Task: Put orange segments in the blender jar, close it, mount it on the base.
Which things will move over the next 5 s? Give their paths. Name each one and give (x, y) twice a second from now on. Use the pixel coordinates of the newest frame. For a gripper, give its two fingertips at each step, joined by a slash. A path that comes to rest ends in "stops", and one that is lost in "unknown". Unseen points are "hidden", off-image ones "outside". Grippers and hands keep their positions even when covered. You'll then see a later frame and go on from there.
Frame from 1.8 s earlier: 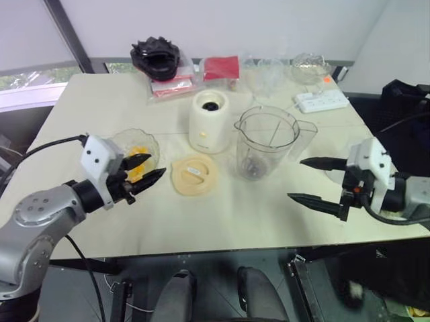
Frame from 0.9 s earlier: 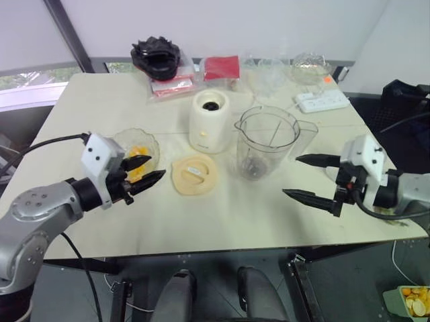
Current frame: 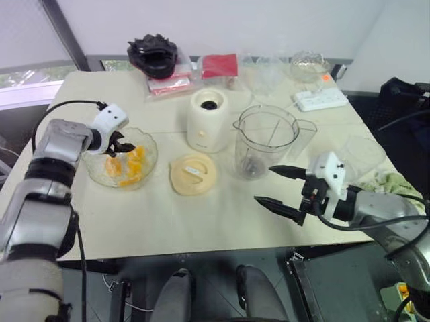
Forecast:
orange segment: (138, 156) (138, 156) (138, 156) (138, 156) (138, 156) (138, 154) (137, 143) (136, 135) (133, 120) (174, 67) (271, 39)
left gripper: (125, 137)/(135, 148) (117, 148)/(125, 162) (125, 146)/(131, 158) (129, 148)/(135, 159) (134, 150)/(139, 160) (137, 150)/(141, 158) (137, 140)/(141, 145) (136, 131)/(140, 134) (133, 115)/(137, 118) (175, 60)/(180, 63) (275, 25)/(281, 31)
right gripper: (269, 168)/(254, 197) (257, 164)/(247, 195) (256, 164)/(245, 195) (258, 165)/(246, 196) (260, 166)/(247, 196) (260, 167)/(247, 197) (257, 168)/(244, 199) (255, 169)/(243, 200) (255, 169)/(242, 199) (256, 170)/(242, 199) (262, 173)/(242, 200)

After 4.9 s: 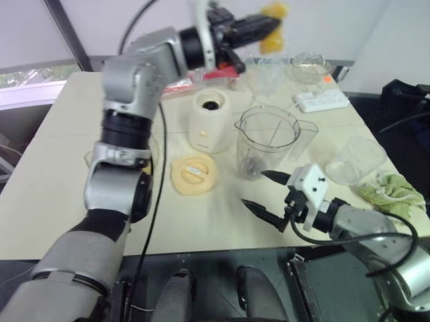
orange segment: (272, 28) (265, 82) (258, 136) (255, 158) stops
left gripper: (275, 18)/(282, 22) (271, 54)/(281, 64) (267, 89)/(280, 107) (248, 83)/(265, 104) (203, 100)/(226, 120) (190, 153)/(212, 173) (212, 170)/(230, 199) (217, 174)/(234, 203) (214, 173)/(233, 201) (211, 173)/(230, 200) (208, 172)/(228, 200)
right gripper: (261, 172)/(241, 199) (267, 175)/(245, 202) (272, 179)/(249, 204) (282, 179)/(258, 203) (315, 179)/(285, 195) (357, 177)/(322, 184) (384, 177)/(350, 180) (394, 172)/(363, 176) (394, 169)/(368, 173) (387, 166)/(372, 169) (383, 165)/(376, 167)

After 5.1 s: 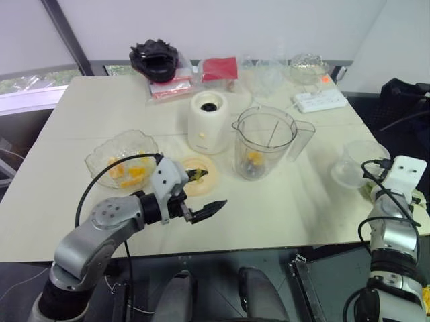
clear plastic measuring cup: (359, 164) (354, 159) (354, 161) (358, 167) (355, 165) (355, 165) (358, 166) (357, 166) (356, 120) (343, 86) (319, 80)
left gripper: (208, 172)/(228, 200) (207, 168)/(227, 196) (206, 165)/(226, 192) (205, 162)/(225, 188) (206, 163)/(226, 190) (204, 165)/(224, 193) (204, 168)/(223, 195) (198, 166)/(218, 192) (198, 162)/(217, 188) (199, 158)/(216, 184) (200, 155)/(217, 180)
right gripper: (383, 165)/(376, 167) (379, 159)/(372, 161) (380, 163)/(370, 165) (388, 178)/(368, 181) (393, 176)/(365, 184) (400, 168)/(376, 173) (388, 166)/(377, 169) (382, 165)/(376, 167) (388, 111)/(381, 114) (382, 63)/(376, 67) (359, 41)/(352, 45)

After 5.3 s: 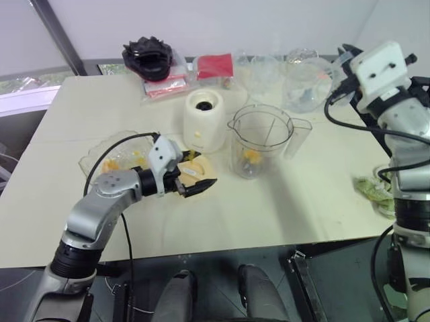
clear plastic measuring cup: (312, 85) (305, 91) (311, 92) (327, 107) (344, 135) (334, 148) (332, 148) (333, 148) (336, 150) (341, 153) (341, 153)
left gripper: (202, 154)/(218, 179) (203, 155)/(219, 181) (204, 155)/(219, 182) (203, 156)/(218, 183) (201, 159)/(217, 185) (195, 160)/(212, 187) (193, 160)/(210, 186) (190, 157)/(203, 184) (184, 150)/(192, 178) (183, 151)/(181, 176) (186, 156)/(184, 181)
right gripper: (343, 44)/(338, 48) (334, 51)/(329, 55) (344, 59)/(338, 63) (360, 89)/(354, 92) (374, 132)/(367, 135) (364, 149)/(355, 152) (371, 153)/(349, 157) (357, 167)/(333, 173) (330, 182)/(310, 190) (287, 170)/(269, 187) (280, 174)/(261, 189)

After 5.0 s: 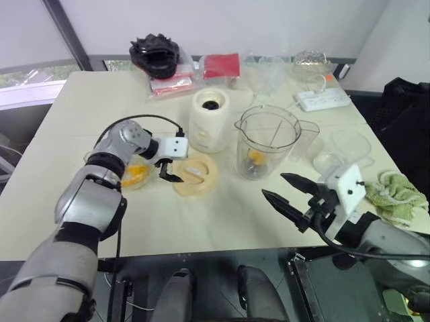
orange segment: (255, 158) (255, 158) (255, 158) (255, 158) (255, 158) (255, 158) (255, 158) (241, 160) (219, 169) (217, 173) (221, 173)
clear plastic measuring cup: (341, 153) (341, 153) (341, 153) (341, 153) (341, 153) (341, 153) (341, 153) (331, 148) (331, 148) (331, 148) (333, 150)
pale orange blender lid: (194, 174) (194, 175) (191, 178) (191, 177) (204, 155) (199, 142) (194, 137) (204, 93) (221, 114) (218, 135) (219, 144)
clear blender jar: (267, 142) (267, 142) (267, 142) (267, 142) (267, 142) (267, 142) (267, 142) (248, 144) (223, 154) (219, 158) (222, 159)
left gripper: (186, 156)/(184, 181) (190, 159)/(188, 180) (193, 167)/(191, 184) (196, 169)/(196, 177) (208, 146)/(209, 157) (203, 132)/(204, 144) (198, 127)/(200, 140) (205, 80)/(208, 95) (227, 104)/(226, 118) (225, 125)/(223, 138) (226, 134)/(223, 146)
right gripper: (280, 174)/(261, 189) (281, 176)/(261, 191) (285, 176)/(264, 190) (290, 173)/(269, 185) (306, 160)/(284, 168) (312, 146)/(290, 151) (306, 140)/(294, 144) (286, 140)/(279, 143) (262, 146)/(255, 149) (258, 149)/(251, 153) (261, 151)/(254, 154)

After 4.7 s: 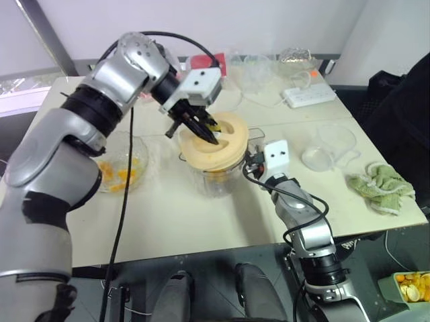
orange segment: (217, 173) (223, 174) (223, 174) (223, 173) (222, 172) (222, 172) (220, 172) (218, 170) (230, 158) (239, 119) (245, 68)
pale orange blender lid: (214, 142) (223, 145) (223, 146) (223, 145) (221, 141) (220, 140) (218, 141) (217, 142) (230, 132) (239, 72) (242, 1)
clear blender jar: (218, 158) (224, 159) (224, 159) (224, 159) (223, 156) (223, 156) (222, 156) (220, 155) (232, 144) (241, 97) (245, 40)
left gripper: (221, 131)/(218, 144) (229, 136)/(226, 148) (230, 137)/(227, 148) (228, 136)/(227, 147) (226, 131)/(227, 141) (226, 129)/(227, 139) (224, 119)/(234, 139) (227, 51)/(247, 70) (175, 115)/(196, 129) (175, 136)/(196, 150) (177, 153)/(199, 166)
right gripper: (257, 150)/(251, 153) (263, 152)/(256, 155) (262, 152)/(255, 155) (261, 150)/(254, 153) (260, 147)/(253, 150) (259, 146)/(253, 149) (258, 145)/(251, 148) (257, 145)/(251, 148) (271, 137)/(263, 140) (285, 81)/(277, 84) (296, 10)/(288, 13)

